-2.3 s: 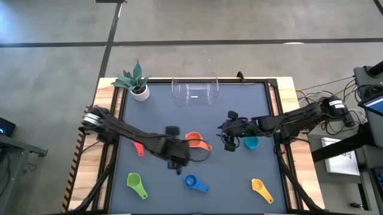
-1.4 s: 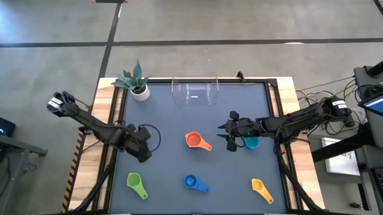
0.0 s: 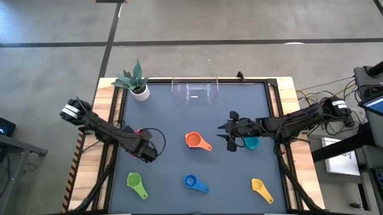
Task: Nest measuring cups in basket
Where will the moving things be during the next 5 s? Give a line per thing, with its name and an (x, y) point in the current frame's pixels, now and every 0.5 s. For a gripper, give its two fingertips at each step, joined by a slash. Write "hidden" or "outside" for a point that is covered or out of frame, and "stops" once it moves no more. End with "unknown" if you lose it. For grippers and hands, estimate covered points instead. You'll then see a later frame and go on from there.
red measuring cup: (136, 141) (136, 141) (136, 141) (139, 140) (171, 138) (191, 138) (190, 139) (189, 140) stops
robot's left gripper: (135, 139)/(141, 146) (139, 139)/(142, 143) (140, 141)/(143, 144) (146, 143)/(146, 143) (179, 142)/(179, 142) (196, 141)/(196, 141) (194, 143)/(194, 143) (194, 141)/(195, 144) (192, 132)/(195, 142) (173, 136)/(178, 144) (177, 142)/(183, 149)

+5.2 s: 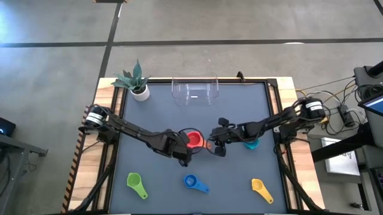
red measuring cup: (191, 142) (192, 143) (193, 143) (195, 143) (197, 142) stops
robot's left gripper: (180, 143)/(185, 151) (180, 144)/(185, 151) (173, 141)/(179, 148) (185, 144)/(190, 151) (193, 144)/(198, 152) (188, 138)/(193, 146) (185, 143)/(190, 151) (193, 148)/(198, 156) (187, 145)/(192, 152) (196, 153)/(201, 160) (198, 150)/(203, 156)

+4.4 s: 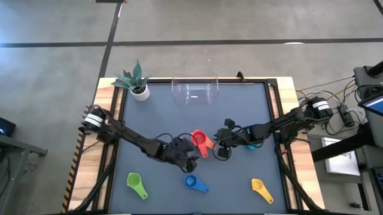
red measuring cup: (200, 142) (199, 142) (199, 141) (200, 140) (200, 139) (198, 138) (197, 137) (196, 136) stops
robot's left gripper: (194, 151)/(199, 158) (199, 150)/(204, 157) (199, 147)/(204, 154) (201, 148)/(205, 155) (194, 152)/(198, 160) (189, 143)/(194, 150) (189, 140)/(195, 147) (184, 139)/(190, 146) (171, 139)/(177, 146) (176, 139)/(182, 146) (186, 138)/(191, 147)
robot's right gripper: (213, 139)/(214, 137) (210, 144)/(210, 142) (205, 146)/(205, 144) (200, 149)/(200, 146) (203, 148)/(203, 146) (203, 148)/(203, 146) (200, 146)/(200, 144) (199, 141)/(199, 139) (205, 140)/(205, 138) (219, 139)/(219, 137) (237, 139)/(237, 137)

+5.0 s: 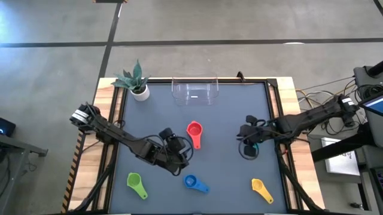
teal measuring cup: (251, 139) (251, 139) (249, 138) (247, 137) (237, 142) (226, 149) (215, 155) (212, 156) (210, 155) (205, 149) (195, 131)
robot's left gripper: (186, 138)/(191, 147) (194, 142)/(198, 152) (195, 143)/(198, 152) (195, 142)/(198, 152) (195, 140)/(198, 150) (194, 134)/(197, 143) (198, 138)/(200, 149) (200, 142)/(201, 149) (200, 147)/(200, 148) (192, 142)/(192, 142) (181, 130)/(181, 130)
robot's right gripper: (237, 139)/(237, 137) (248, 147)/(248, 144) (248, 150)/(249, 144) (247, 146)/(247, 146) (233, 155)/(233, 155) (224, 166)/(224, 166) (221, 166)/(221, 166) (218, 165)/(217, 165) (217, 164)/(216, 163) (219, 157)/(216, 148) (220, 146)/(219, 137)

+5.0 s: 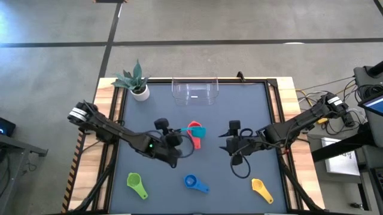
robot's left gripper: (181, 130)/(181, 130) (181, 128)/(181, 128) (179, 129)/(179, 131) (181, 134)/(184, 141) (167, 126)/(173, 131) (180, 132)/(183, 137) (182, 128)/(184, 131) (188, 133)/(190, 136) (180, 130)/(182, 133) (177, 126)/(179, 129) (177, 125)/(179, 128)
robot's right gripper: (220, 146)/(219, 137) (220, 146)/(220, 137) (220, 146)/(220, 137) (220, 146)/(220, 138) (218, 147)/(218, 139) (218, 147)/(217, 139) (218, 147)/(218, 139) (218, 147)/(218, 139) (216, 142)/(217, 134) (209, 142)/(209, 142) (202, 144)/(202, 144)

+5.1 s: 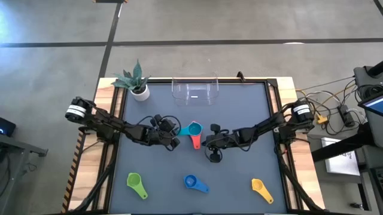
robot's left gripper: (176, 125)/(178, 127) (179, 127)/(181, 130) (179, 129)/(181, 131) (178, 124)/(180, 126) (180, 126)/(182, 128) (187, 127)/(189, 129) (184, 128)/(186, 130) (181, 133)/(183, 136) (185, 136)/(187, 138) (185, 140)/(187, 142) (187, 140)/(189, 143)

